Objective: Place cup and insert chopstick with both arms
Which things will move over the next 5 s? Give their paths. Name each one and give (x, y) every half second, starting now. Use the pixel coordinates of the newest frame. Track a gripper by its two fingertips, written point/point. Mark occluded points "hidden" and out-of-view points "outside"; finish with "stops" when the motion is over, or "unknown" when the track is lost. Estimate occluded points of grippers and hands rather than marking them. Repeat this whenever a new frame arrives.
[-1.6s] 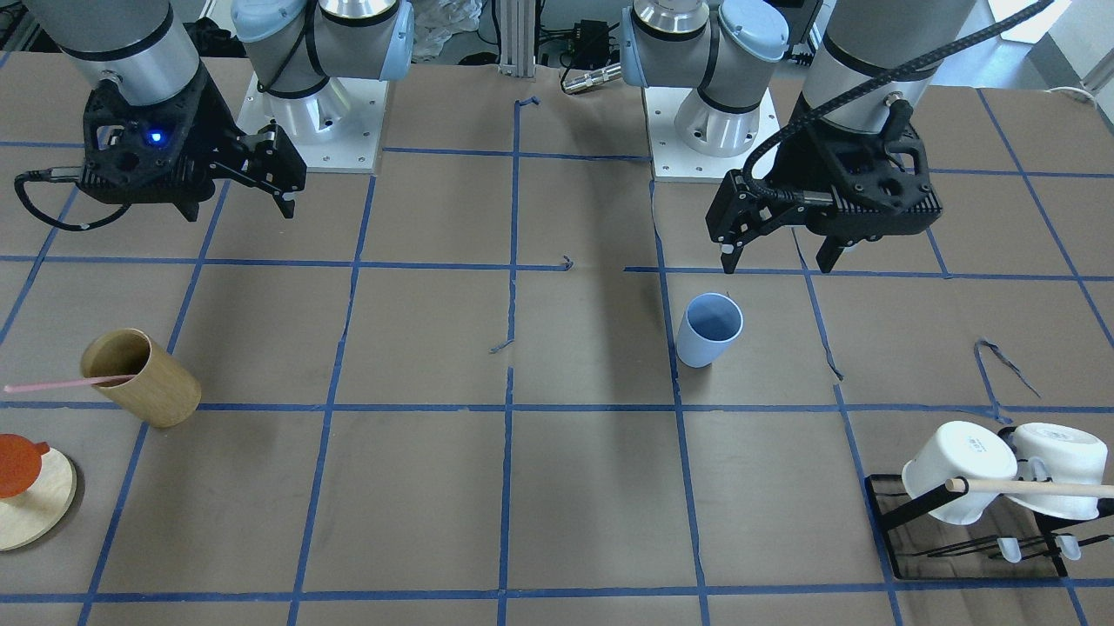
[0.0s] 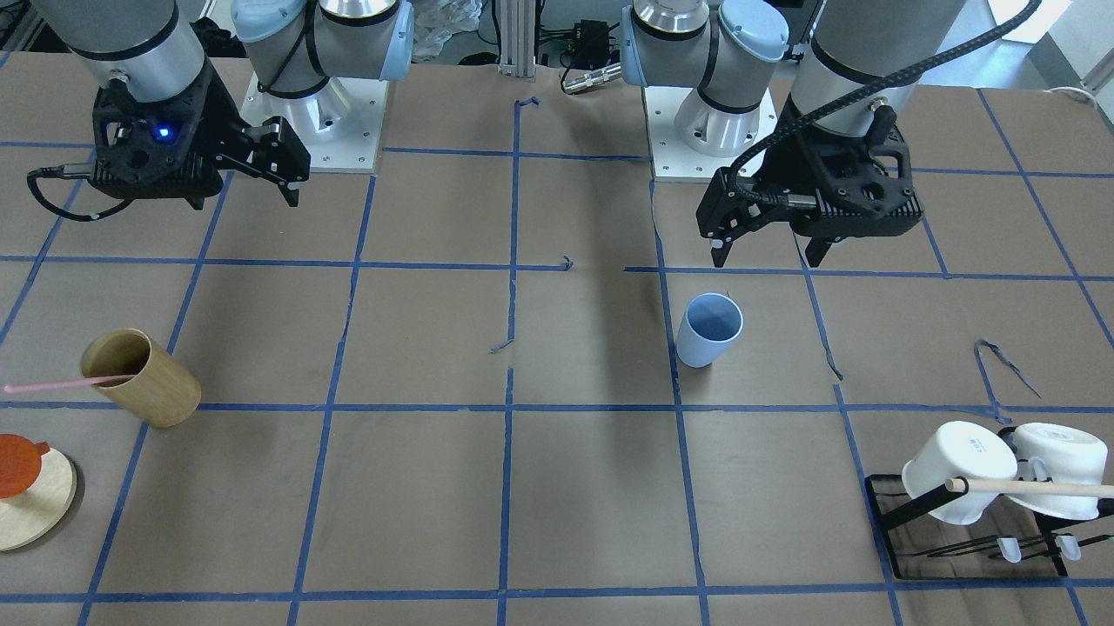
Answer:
light blue cup: (708, 329) (708, 329) (708, 329) (708, 329) (708, 329) (708, 329) (696, 334) (664, 344) (630, 356) (553, 390) (521, 402)
robot's left gripper: (806, 260)/(720, 262) (806, 260)/(720, 261) (805, 261)/(720, 262) (815, 262)/(733, 265) (804, 317)/(738, 322) (782, 314)/(722, 318) (746, 328)/(711, 329) (720, 340)/(717, 340) (657, 355)/(654, 355) (578, 389)/(574, 389) (544, 403)/(540, 404)
robot's right gripper: (293, 201)/(207, 203) (295, 201)/(209, 204) (289, 214)/(203, 213) (208, 281)/(132, 257) (139, 330)/(75, 299) (106, 359)/(49, 329) (85, 385)/(34, 359) (73, 398)/(40, 381) (69, 403)/(39, 388) (51, 402)/(38, 395) (28, 402)/(21, 398)

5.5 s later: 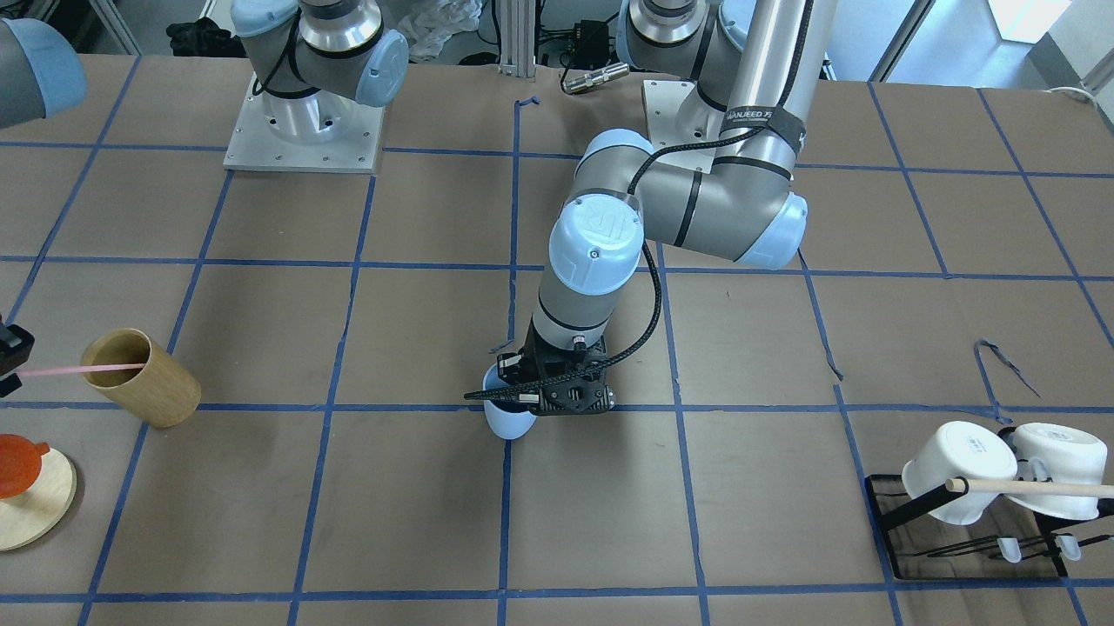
pink chopstick: (75, 369) (62, 347) (93, 341) (231, 371) (323, 385) (387, 389) (450, 393) (487, 395) (493, 399) (493, 410) (493, 417)
robot's left gripper: (543, 398)/(539, 398) (550, 396)/(530, 397) (632, 390)/(560, 390) (750, 314)/(669, 315) (795, 275)/(713, 278) (797, 272)/(715, 273) (798, 266)/(716, 267) (799, 256)/(718, 257) stops
robot's right gripper: (7, 390)/(0, 386) outside outside (166, 397)/(157, 393) (328, 395)/(319, 391) (406, 377)/(397, 373) (443, 383)/(434, 380) (471, 401)/(463, 398) (465, 399)/(456, 395) (475, 398)/(431, 378) (460, 389)/(372, 359)

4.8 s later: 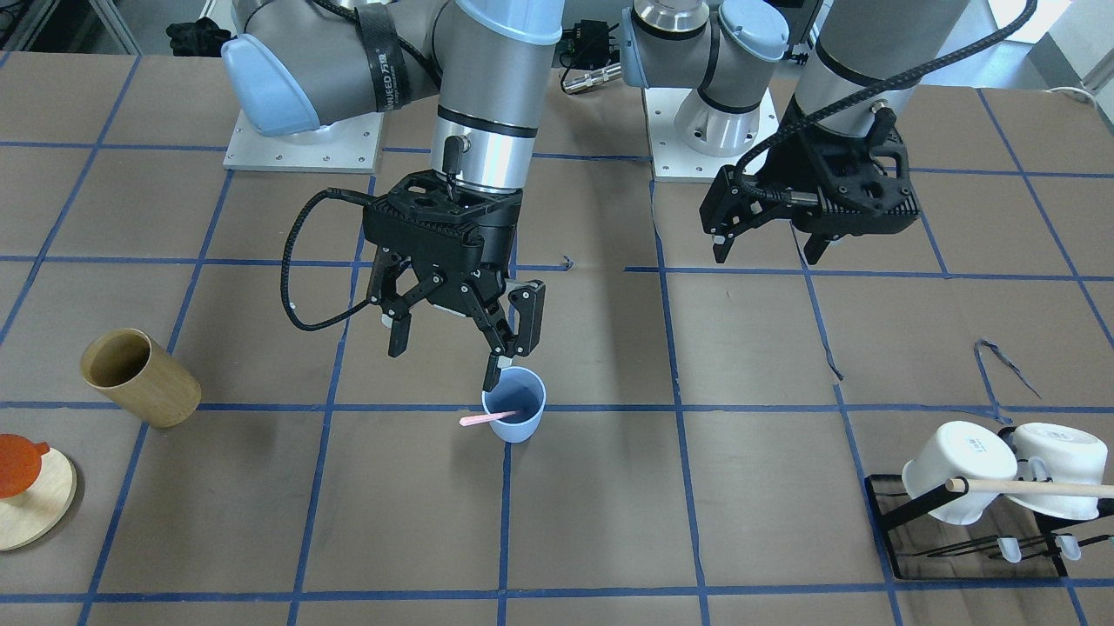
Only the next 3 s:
robot's right gripper: (480, 388)/(401, 359) (390, 390)/(303, 360) (326, 350)/(242, 330) (343, 287)/(260, 290) (278, 241)/(190, 249) (265, 217)/(176, 224) (296, 210)/(209, 216)

